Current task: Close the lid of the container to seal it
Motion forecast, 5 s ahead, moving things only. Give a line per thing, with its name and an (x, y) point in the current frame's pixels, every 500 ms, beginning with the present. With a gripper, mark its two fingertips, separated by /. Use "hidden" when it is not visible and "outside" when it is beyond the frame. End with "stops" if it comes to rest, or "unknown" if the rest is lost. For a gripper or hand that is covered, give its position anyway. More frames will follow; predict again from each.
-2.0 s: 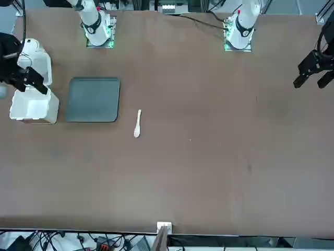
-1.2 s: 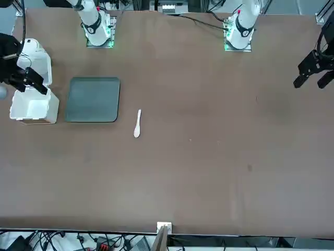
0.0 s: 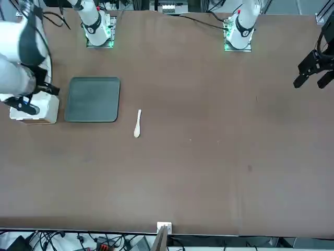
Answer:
translucent white hinged container lid: (30, 70) (30, 70) (30, 70) (30, 70) (30, 70) (30, 70) (30, 70) (30, 70) (27, 73) (24, 78) (20, 83)
left gripper: (58, 94)/(38, 93) (70, 98)/(52, 97) (76, 99)/(61, 97) (73, 95)/(60, 93) (70, 90)/(59, 88) (64, 85)/(56, 81) (55, 78)/(51, 73) (50, 78)/(46, 73) (45, 79)/(42, 73) (40, 79)/(38, 72) (35, 80)/(33, 71)

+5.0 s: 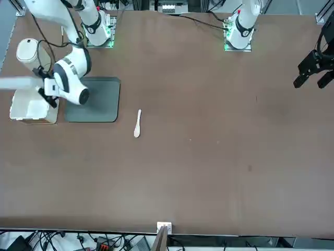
translucent white hinged container lid: (20, 83) (23, 95) (24, 101) (25, 102) (26, 102) (26, 102) stops
left gripper: (35, 80)/(33, 71) (26, 87)/(16, 82) (18, 91)/(5, 89) (14, 94)/(4, 92) (18, 99)/(10, 98) (22, 104)/(17, 103) (26, 106)/(21, 105) (27, 107)/(22, 105) (26, 107)/(21, 106) (27, 107)/(21, 106) (24, 96)/(18, 96)

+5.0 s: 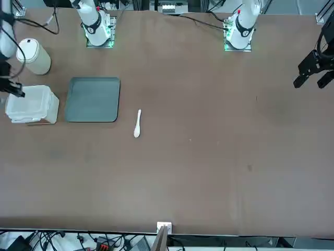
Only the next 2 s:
left gripper: (24, 96)/(18, 96) (16, 83)/(9, 83) (25, 79)/(14, 78) (40, 81)/(23, 80) (50, 82)/(29, 82)

